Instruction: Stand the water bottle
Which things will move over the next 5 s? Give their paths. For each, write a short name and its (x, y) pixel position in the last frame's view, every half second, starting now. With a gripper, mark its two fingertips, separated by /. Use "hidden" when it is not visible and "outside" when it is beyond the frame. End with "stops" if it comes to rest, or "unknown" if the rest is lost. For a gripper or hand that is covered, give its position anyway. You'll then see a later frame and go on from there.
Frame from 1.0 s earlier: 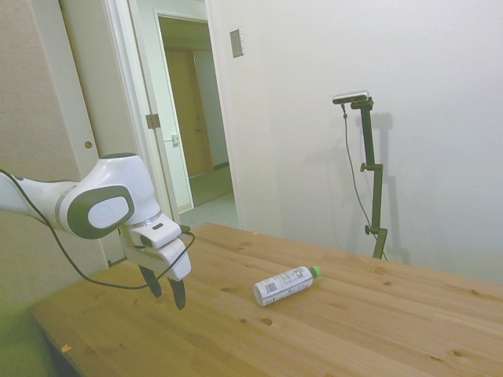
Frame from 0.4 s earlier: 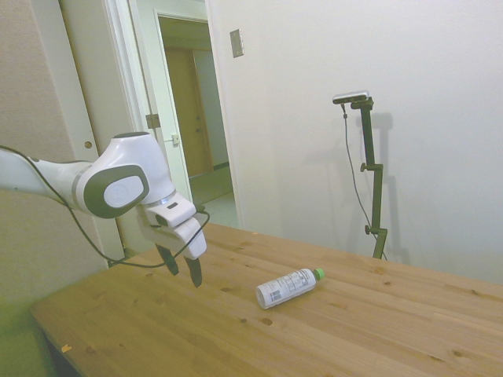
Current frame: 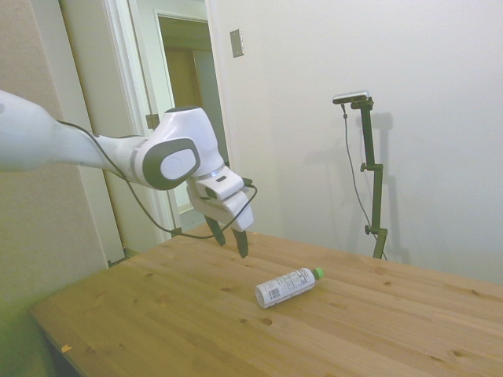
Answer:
white water bottle with green cap: (288, 287) (288, 287) (288, 287) (288, 287) (288, 287) (288, 287) (289, 288) (284, 281) (260, 253) (240, 239) (248, 238)
gripper: (244, 254)/(225, 243) (296, 248)/(277, 236) (318, 261)/(301, 249) (324, 278)/(307, 265) (325, 284)/(308, 271) (326, 286)/(309, 273) (323, 284)/(313, 277) (319, 274)/(314, 270) (281, 228)/(277, 225) (256, 212)/(252, 211) (254, 209)/(251, 207)

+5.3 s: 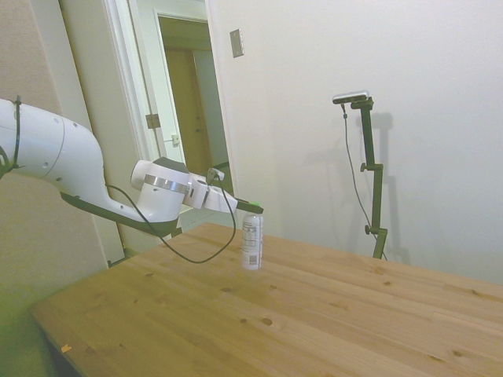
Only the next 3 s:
white water bottle with green cap: (252, 238) (259, 239) (263, 243) (264, 245) (262, 247) stops
gripper: (259, 210)/(256, 208) (264, 212)/(262, 210) (269, 218)/(267, 216) (270, 218)/(268, 216) (271, 223)/(267, 219) (262, 217)/(255, 210) (236, 233)/(227, 226)

